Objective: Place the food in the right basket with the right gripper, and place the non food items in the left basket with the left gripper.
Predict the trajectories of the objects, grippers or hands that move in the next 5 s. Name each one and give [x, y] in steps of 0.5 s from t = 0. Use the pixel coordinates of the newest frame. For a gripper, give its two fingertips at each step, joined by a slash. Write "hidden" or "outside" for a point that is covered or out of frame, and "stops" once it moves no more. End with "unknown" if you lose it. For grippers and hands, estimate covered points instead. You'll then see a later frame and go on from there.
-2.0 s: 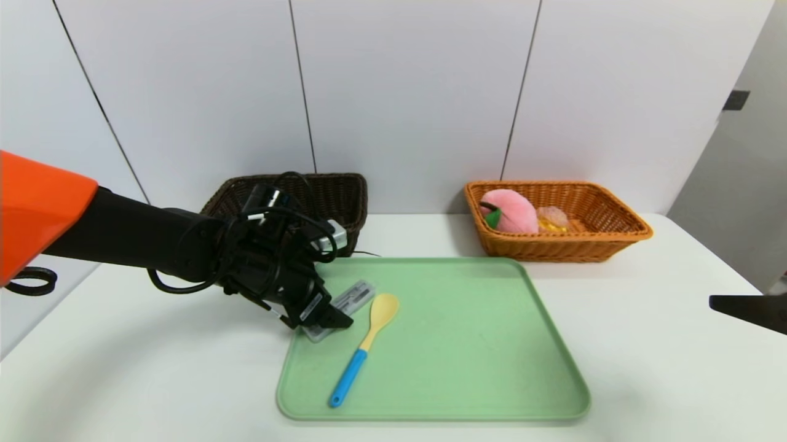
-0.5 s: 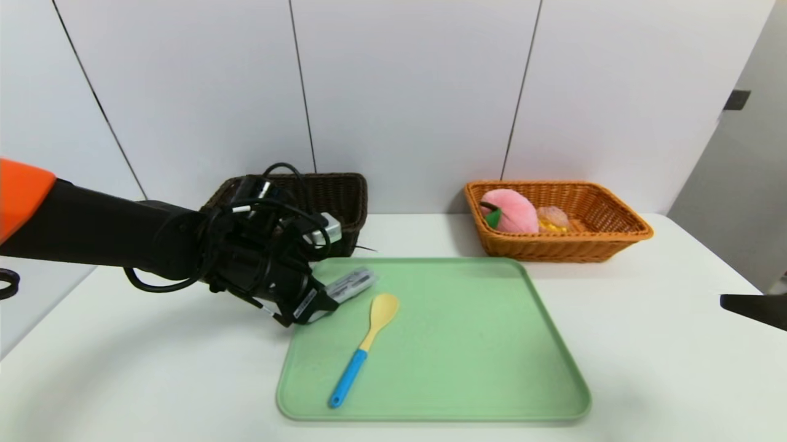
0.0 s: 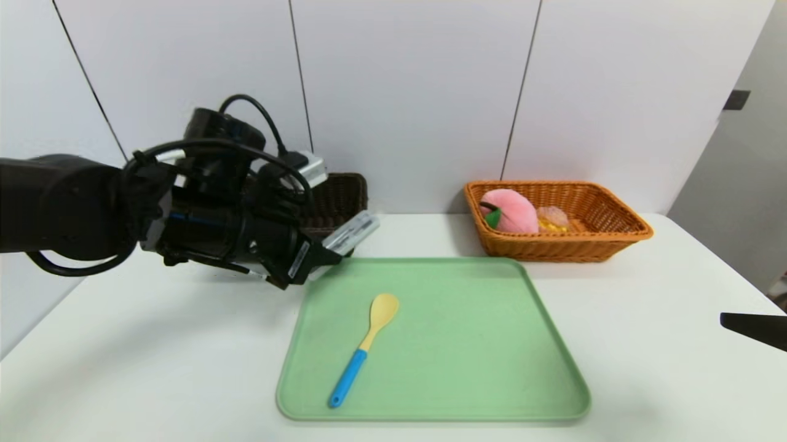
grey flat plastic case: [342, 243] [313, 175] [268, 184] [244, 199] [247, 210] [253, 222] hidden hidden hidden [255, 221] hidden
robot's left gripper: [328, 253]/[340, 264] [296, 176]/[313, 180] [263, 182]/[279, 185] [237, 203]/[253, 204] [237, 212]/[253, 213] [225, 201]/[262, 204] [269, 188]/[321, 197] [310, 285]/[370, 318] [337, 319]/[395, 351] [353, 325]/[410, 358] [353, 331]/[409, 362]
robot's right gripper: [727, 322]/outside [720, 326]/outside [717, 324]/outside [708, 326]/outside [708, 327]/outside [708, 331]/outside [709, 331]/outside [714, 331]/outside [713, 331]/outside [676, 292]/[752, 290] [652, 291]/[724, 282]

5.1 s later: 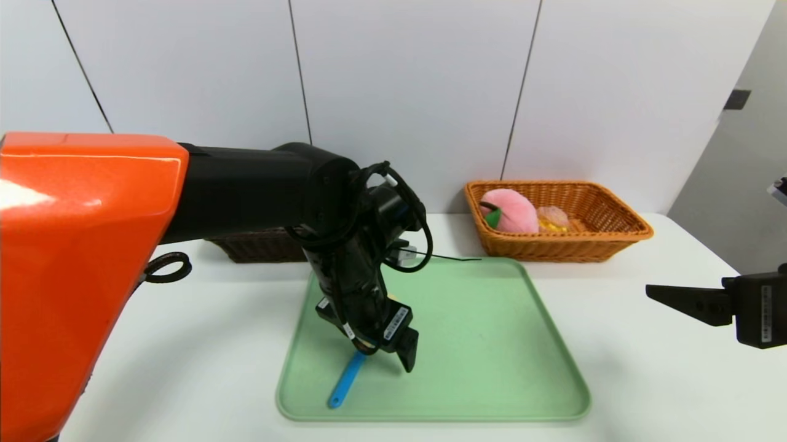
yellow spoon with blue handle: [365, 347] [365, 347] [365, 347] [365, 347] [365, 347] [365, 347] [365, 347] [367, 331] [370, 297] [370, 261] [317, 193]
robot's left gripper: [352, 333]/[409, 362] [345, 340]/[403, 368] [342, 343]/[401, 372] [344, 344]/[401, 372] [341, 340]/[397, 371] [340, 339]/[395, 371] [349, 344]/[387, 364] [367, 352]/[370, 353] [371, 336]/[374, 338] [372, 251]/[376, 252] [298, 114]/[302, 114]
robot's right gripper: [652, 293]/[723, 284] [653, 302]/[724, 292] [655, 309]/[727, 298] [655, 309]/[726, 299] [652, 310]/[723, 299] [652, 311]/[722, 301] [653, 314]/[723, 303] [656, 314]/[727, 302] [662, 321]/[733, 309] [666, 334]/[738, 322] [672, 338]/[745, 325]

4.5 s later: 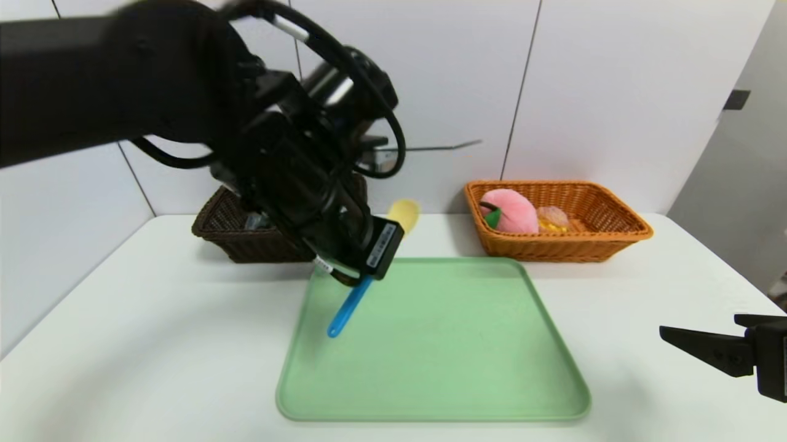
yellow spoon with blue handle: [374, 265] [321, 198] [268, 130] [272, 153] [275, 172] [277, 206] [277, 212] stops
robot's left gripper: [374, 262]/[378, 263] [304, 114]/[308, 114] [269, 136]/[272, 136] [274, 170]/[277, 169] [275, 177]/[280, 177] [259, 179]/[290, 175] [258, 163]/[308, 159] [199, 176]/[273, 175] outside/[62, 223] outside outside
robot's right gripper: [666, 334]/[737, 321] [672, 338]/[744, 325] [672, 343]/[746, 331] [669, 340]/[742, 328] [668, 342]/[742, 330] [669, 343]/[743, 332] [676, 329]/[751, 319] [687, 281]/[763, 271] [759, 286]/outside outside outside

